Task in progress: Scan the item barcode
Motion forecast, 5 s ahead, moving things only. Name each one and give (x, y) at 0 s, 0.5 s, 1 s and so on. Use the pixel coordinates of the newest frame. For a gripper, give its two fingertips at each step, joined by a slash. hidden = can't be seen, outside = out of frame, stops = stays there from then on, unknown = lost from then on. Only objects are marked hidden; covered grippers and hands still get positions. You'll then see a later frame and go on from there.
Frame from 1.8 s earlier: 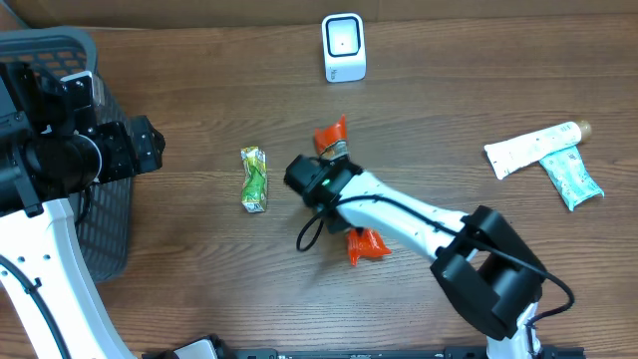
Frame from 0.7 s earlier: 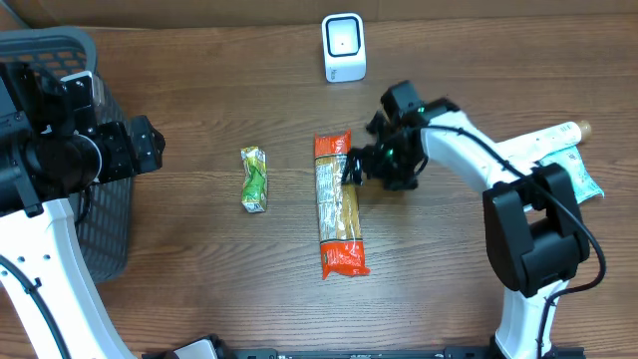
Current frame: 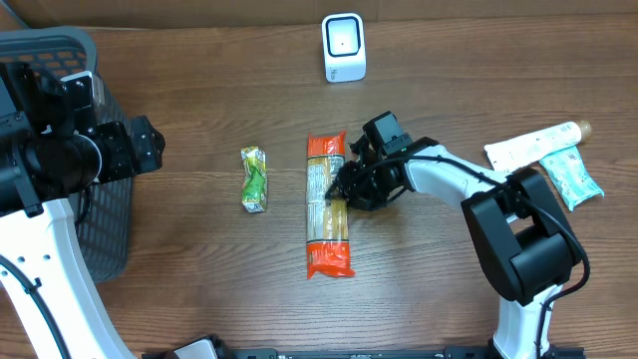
orange-ended spaghetti packet: (328, 205) (321, 200) (330, 167) (321, 132) (380, 159) (416, 183) (397, 189) (373, 197) stops
right gripper: (327, 196)/(353, 203) (324, 195)/(344, 200) (329, 166)/(344, 172) (323, 139)/(335, 146) (372, 167)/(385, 169) (403, 192)/(421, 189) (372, 197)/(409, 193) (327, 203)/(395, 197) (346, 184)/(412, 181) (371, 177)/(439, 183) (367, 187)/(436, 192)

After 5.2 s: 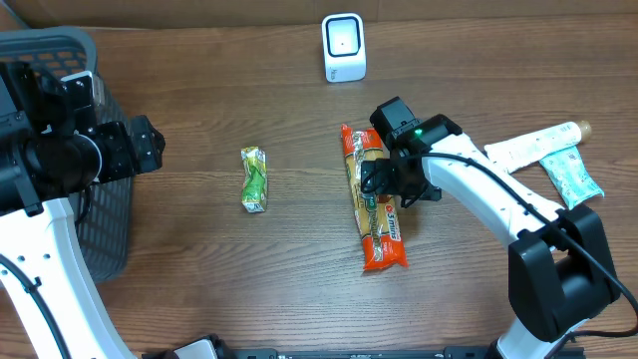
orange-ended spaghetti packet: (373, 197) (373, 197) (371, 197) (368, 197) (366, 197) (364, 194) (363, 188) (364, 152) (366, 116) (372, 84) (395, 68)
right gripper: (366, 193)/(435, 197) (364, 196)/(432, 200) (360, 200)/(420, 204) (356, 203)/(409, 208) (354, 204)/(395, 208) (357, 200)/(381, 204) (356, 194)/(380, 198) (359, 159)/(379, 164) (361, 124)/(378, 131) (367, 93)/(381, 100) (387, 76)/(401, 82)

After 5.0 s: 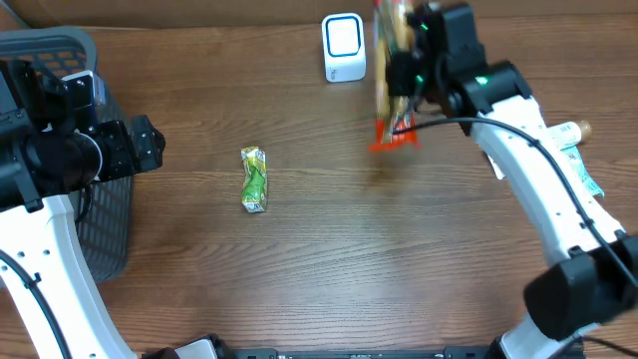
orange-ended spaghetti packet: (395, 68) (368, 73) (366, 68) (364, 73) (384, 84) (488, 114) (549, 155) (558, 184) (555, 190) stops
right gripper: (387, 76)/(401, 82) (359, 88)/(377, 81) (357, 84)/(375, 77) (355, 88)/(373, 81) (374, 95)/(391, 90) (478, 111)/(492, 118) (544, 145)/(554, 160) (539, 136)/(574, 173) (418, 112)/(448, 136) (292, 148)/(311, 154) (253, 183)/(278, 186)

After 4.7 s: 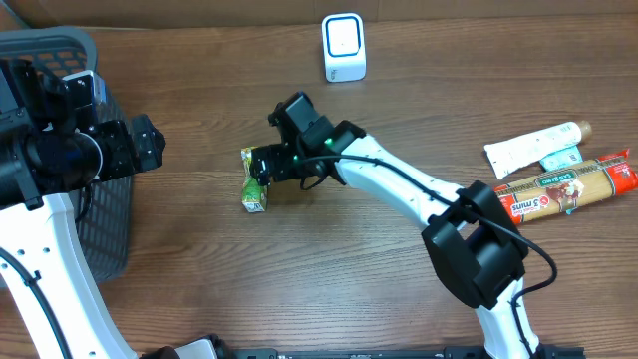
small green pouch: (254, 179) (256, 179) (259, 179) (271, 180) (315, 178) (361, 170) (366, 170) (366, 170) (363, 169) (348, 167) (334, 163)
right gripper: (254, 176)/(277, 179) (251, 188)/(279, 191) (251, 198)/(281, 198) (264, 198)/(288, 191) (310, 190)/(330, 184) (335, 197)/(358, 170) (320, 201)/(349, 153) (344, 169)/(382, 154) (366, 158)/(400, 164) (343, 170)/(369, 173) (324, 163)/(348, 165)

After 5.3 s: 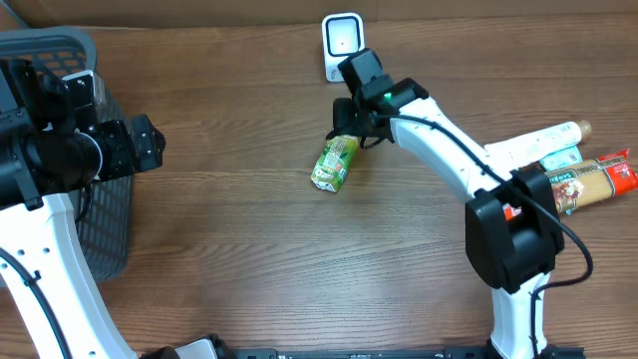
small green pouch: (339, 159) (340, 164) (359, 190) (345, 188) (335, 187) (338, 189) (338, 189) (348, 183) (357, 177) (365, 172) (366, 172)
right gripper: (337, 136)/(358, 141) (338, 144)/(360, 148) (380, 178)/(423, 187) (344, 207)/(389, 196) (334, 207)/(379, 191) (308, 184)/(352, 174) (290, 204)/(331, 193) (317, 184)/(362, 178) (344, 165)/(394, 162) (366, 153)/(416, 154) (366, 174)/(403, 174)

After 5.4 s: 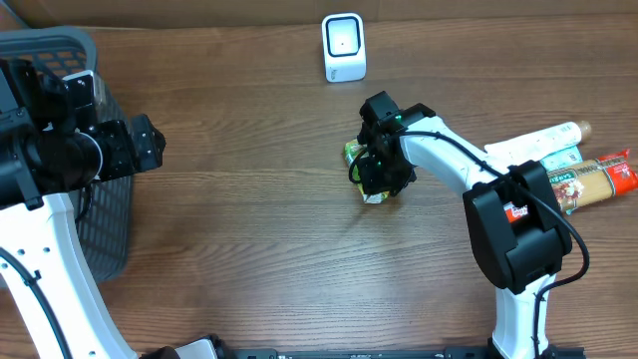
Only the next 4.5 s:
small green pouch: (367, 172) (376, 111) hidden (356, 18) (357, 18) (359, 19) (365, 33) (356, 21) (393, 53) (392, 32)
right gripper: (366, 190)/(393, 190) (371, 128)/(392, 126) (371, 56)/(389, 52) (355, 26)/(370, 25) (352, 22)/(366, 22) (354, 23)/(368, 23) (358, 35)/(372, 37) (353, 32)/(366, 36) (387, 81)/(398, 86) (381, 64)/(393, 70)

